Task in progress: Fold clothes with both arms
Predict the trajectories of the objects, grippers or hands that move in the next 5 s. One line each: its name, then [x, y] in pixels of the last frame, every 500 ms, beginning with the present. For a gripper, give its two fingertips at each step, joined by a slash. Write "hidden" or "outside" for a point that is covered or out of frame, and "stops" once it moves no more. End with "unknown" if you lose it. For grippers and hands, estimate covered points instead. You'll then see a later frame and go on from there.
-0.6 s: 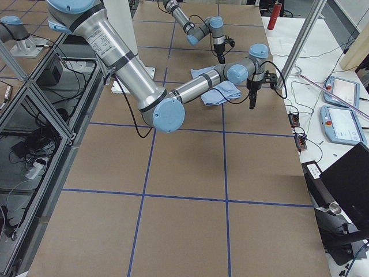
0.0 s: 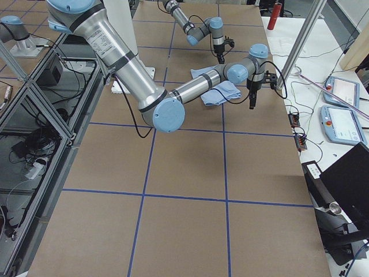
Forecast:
robot's left gripper: [221, 69]/[222, 70] [224, 67]/[224, 67] [230, 62]/[230, 62] [234, 55]/[235, 58] [237, 29]/[237, 34] [228, 10]/[225, 16] [214, 3]/[210, 7] outside/[206, 4] outside/[211, 2] stops
robot's right gripper: [251, 97]/[251, 109] [251, 98]/[251, 110] [251, 99]/[251, 111] [252, 101]/[252, 113] [251, 122]/[252, 137] [234, 162]/[236, 181] [204, 180]/[204, 201] [196, 185]/[194, 205] [195, 185]/[194, 205] [195, 181]/[194, 202] [196, 182]/[195, 203]

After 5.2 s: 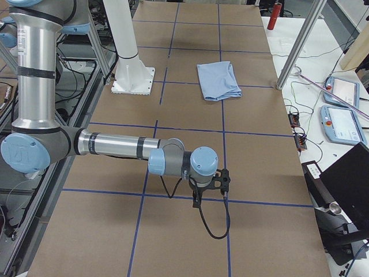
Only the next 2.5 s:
robot's right gripper: [198, 180]/[196, 201] [204, 170]/[201, 191] stops

